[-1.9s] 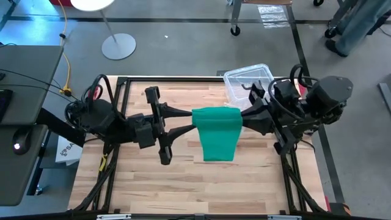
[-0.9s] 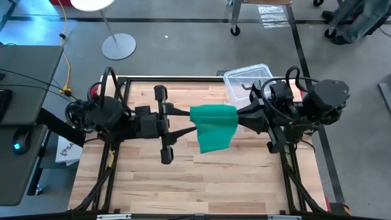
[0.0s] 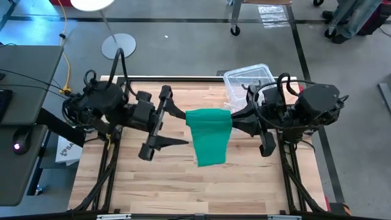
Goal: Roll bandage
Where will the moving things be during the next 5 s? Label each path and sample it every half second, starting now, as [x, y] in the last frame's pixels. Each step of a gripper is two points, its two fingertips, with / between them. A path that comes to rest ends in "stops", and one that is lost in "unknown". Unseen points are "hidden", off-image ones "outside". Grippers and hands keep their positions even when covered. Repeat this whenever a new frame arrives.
green bandage roll: [210, 130] [207, 125] [208, 123] [209, 124] [202, 120] [198, 116] [200, 115] [198, 110] [187, 99] [194, 115] [193, 115]
robot's left gripper: [193, 122]/[187, 144] [196, 108]/[192, 122] [199, 106]/[198, 116] [204, 115]/[204, 115] [194, 106]/[194, 107] [187, 106]/[187, 107] [187, 104]/[187, 105] [180, 101]/[180, 102] [158, 87]/[158, 88] [173, 104]/[173, 106] [170, 106]/[170, 107]
robot's right gripper: [222, 120]/[222, 120] [220, 123]/[220, 123] [219, 128]/[219, 127] [220, 132]/[220, 132] [224, 120]/[224, 118] [224, 124]/[225, 114] [194, 128]/[196, 120] [205, 118]/[205, 118] [206, 130]/[206, 130] [203, 152]/[206, 140] [218, 138]/[222, 121]

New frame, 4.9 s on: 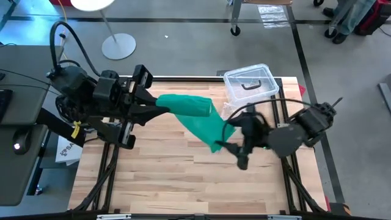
green bandage roll: [194, 115] [189, 118] [201, 118] [215, 117] [223, 115] [222, 116] [221, 120] [220, 122] [218, 125] [219, 125] [224, 128]
robot's left gripper: [171, 107]/[171, 108] [168, 108]/[167, 110] [171, 110]/[171, 111] [205, 110]/[205, 111] [209, 108]/[209, 109] [210, 111]/[210, 112] [212, 119]/[212, 120] [212, 126]/[212, 132] [207, 112]/[209, 121] [208, 114]/[208, 115] [218, 132]/[219, 138]
robot's right gripper: [215, 141]/[219, 123] [204, 146]/[208, 127] [226, 140]/[225, 119] [242, 139]/[239, 111] [248, 138]/[250, 109] [236, 134]/[241, 106] [234, 141]/[235, 113] [230, 129]/[229, 117] [230, 132]/[230, 131] [234, 132]/[233, 123] [236, 124]/[235, 122]

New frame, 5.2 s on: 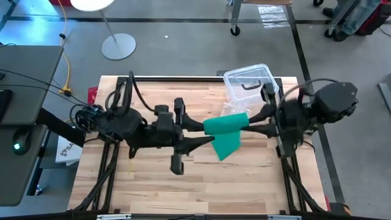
green bandage roll: [227, 131] [226, 132] [225, 132] [225, 133] [226, 130] [223, 126] [223, 124] [222, 122] [223, 120] [230, 123] [234, 124]
robot's left gripper: [215, 127]/[215, 136] [215, 125]/[215, 126] [213, 137]/[213, 138] [213, 129]/[212, 138] [213, 128]/[213, 129] [212, 138]/[212, 140] [211, 127]/[211, 128] [202, 113]/[202, 113] [203, 118]/[203, 119] [208, 135]/[208, 136] [208, 142]/[208, 144]
robot's right gripper: [236, 128]/[236, 126] [239, 131]/[239, 126] [240, 130]/[238, 122] [238, 132]/[238, 131] [239, 135]/[238, 130] [235, 126]/[234, 118] [237, 132]/[235, 123] [243, 139]/[240, 120] [234, 124]/[235, 107] [234, 102]/[234, 102] [244, 103]/[244, 103]

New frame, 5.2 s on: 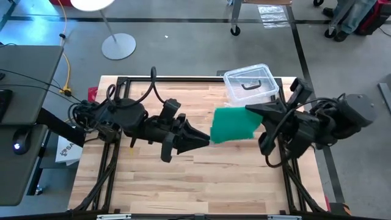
green bandage roll: [235, 123] [242, 119] [249, 114] [258, 105] [262, 108] [262, 111] [262, 111] [260, 111] stops
robot's left gripper: [209, 138]/[209, 142] [208, 137]/[207, 150] [214, 130]/[215, 147] [228, 122]/[231, 140] [230, 117]/[234, 135] [238, 118]/[242, 136] [242, 119]/[245, 138] [245, 120]/[246, 139] [246, 119]/[248, 136] [246, 122]/[247, 140] [247, 121]/[248, 132]
robot's right gripper: [245, 109]/[245, 109] [248, 106]/[248, 106] [254, 98]/[254, 98] [268, 87]/[268, 87] [271, 90]/[271, 90] [272, 93]/[272, 93] [272, 93]/[272, 93] [270, 92]/[270, 92] [267, 87]/[267, 87] [268, 89]/[268, 89] [265, 92]/[265, 92]

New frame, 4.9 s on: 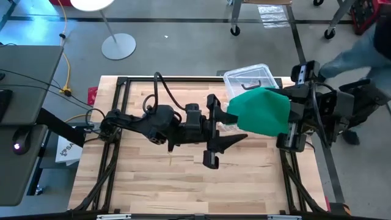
green bandage roll: [260, 111] [252, 104] [242, 125] [239, 125] [236, 117] [236, 121] [238, 125] [239, 126] [243, 124] [241, 122] [240, 122]
robot's left gripper: [248, 120]/[248, 136] [240, 130]/[240, 131] [221, 134]/[220, 135] [221, 120]/[221, 120] [222, 119]/[222, 120] [223, 124]/[223, 124] [223, 122]/[223, 127] [227, 120]/[227, 121] [227, 129]/[227, 130] [228, 125]/[227, 130] [228, 125]/[225, 137]
robot's right gripper: [265, 91]/[265, 91] [262, 78]/[262, 78] [251, 109]/[252, 101] [255, 151]/[249, 136] [263, 135]/[258, 118] [253, 133]/[248, 116] [245, 123]/[244, 120] [242, 131]/[242, 125] [256, 129]/[252, 113] [261, 132]/[253, 112] [248, 124]/[245, 105]

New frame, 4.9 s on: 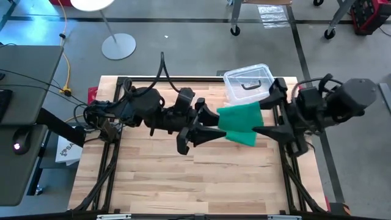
green bandage roll: [240, 121] [238, 125] [243, 121] [244, 114] [241, 121] [241, 122] [240, 115] [238, 117] [236, 117] [235, 114] [236, 114]
robot's left gripper: [228, 122]/[226, 133] [226, 135]/[218, 150] [226, 132]/[218, 148] [224, 122]/[217, 138] [221, 116]/[212, 133] [222, 108]/[216, 124] [225, 108]/[222, 124] [224, 109]/[221, 124] [219, 109]/[214, 122] stops
robot's right gripper: [253, 128]/[247, 108] [247, 128]/[243, 109] [255, 128]/[249, 105] [267, 115]/[258, 96] [267, 142]/[257, 120] [285, 144]/[273, 120] [272, 143]/[263, 117] [269, 142]/[264, 115] [265, 143]/[263, 114] [262, 143]/[262, 115] [254, 139]/[256, 110]

